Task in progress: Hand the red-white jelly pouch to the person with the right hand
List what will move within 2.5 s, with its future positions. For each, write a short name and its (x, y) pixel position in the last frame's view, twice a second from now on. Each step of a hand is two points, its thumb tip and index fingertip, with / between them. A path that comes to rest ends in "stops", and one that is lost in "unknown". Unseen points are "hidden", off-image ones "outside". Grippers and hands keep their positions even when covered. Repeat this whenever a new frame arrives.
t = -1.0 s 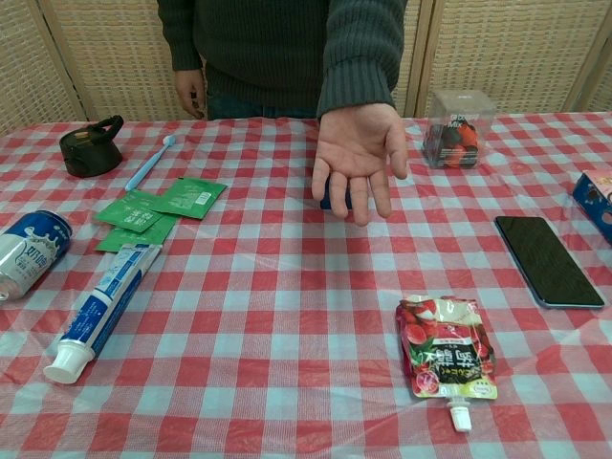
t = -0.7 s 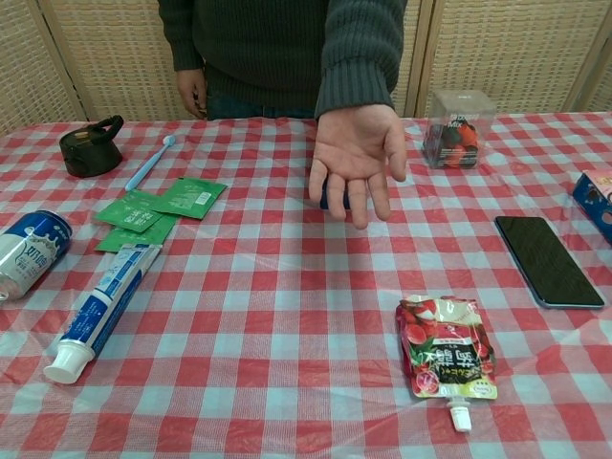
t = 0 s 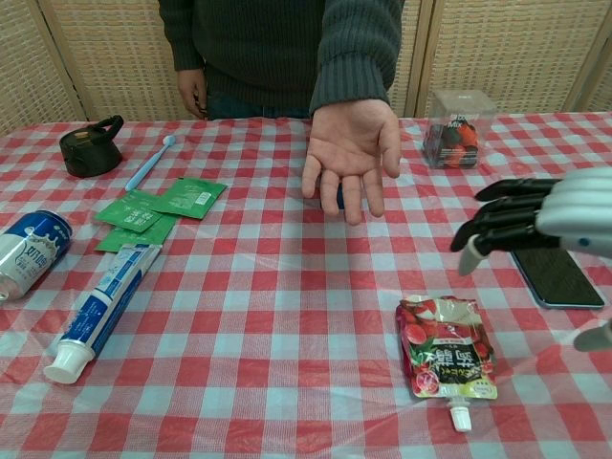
red-white jelly pouch: (447, 352) (447, 352) (451, 351) (456, 328) (419, 208) (371, 122)
right robot hand: (576, 344)/(463, 273) (476, 383)/(368, 342) (488, 376)/(400, 349) (476, 357)/(438, 323) (420, 245)/(398, 192) (363, 158)/(338, 94)
human hand on the right: (393, 176)/(378, 215) (392, 175)/(377, 213) (391, 177)/(377, 215) (396, 180)/(381, 218) (404, 178)/(387, 218) (405, 175)/(386, 214)

